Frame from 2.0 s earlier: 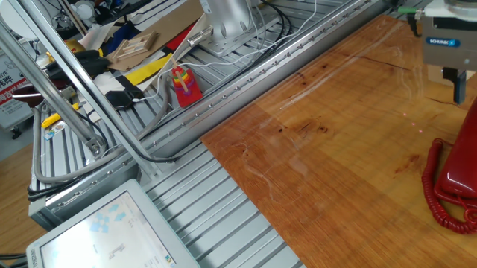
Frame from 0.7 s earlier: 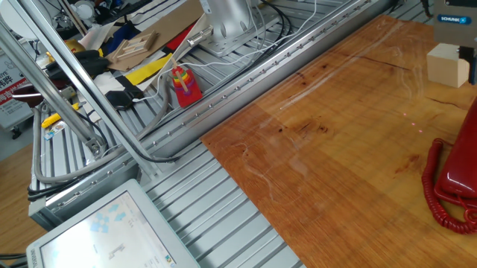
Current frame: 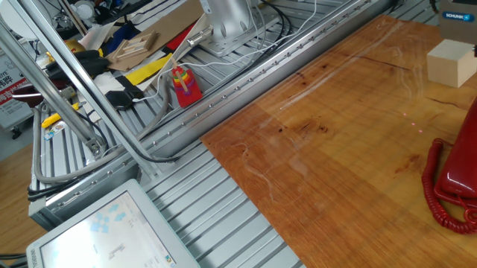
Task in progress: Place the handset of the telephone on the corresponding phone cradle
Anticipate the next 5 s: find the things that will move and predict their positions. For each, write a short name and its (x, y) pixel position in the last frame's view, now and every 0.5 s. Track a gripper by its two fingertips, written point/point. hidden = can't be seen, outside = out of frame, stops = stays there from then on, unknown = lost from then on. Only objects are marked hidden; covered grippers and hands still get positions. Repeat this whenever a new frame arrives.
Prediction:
gripper: outside outside outside (476, 94)/(476, 95) (476, 105)/(476, 106) (476, 115)/(476, 116) outside outside outside outside outside

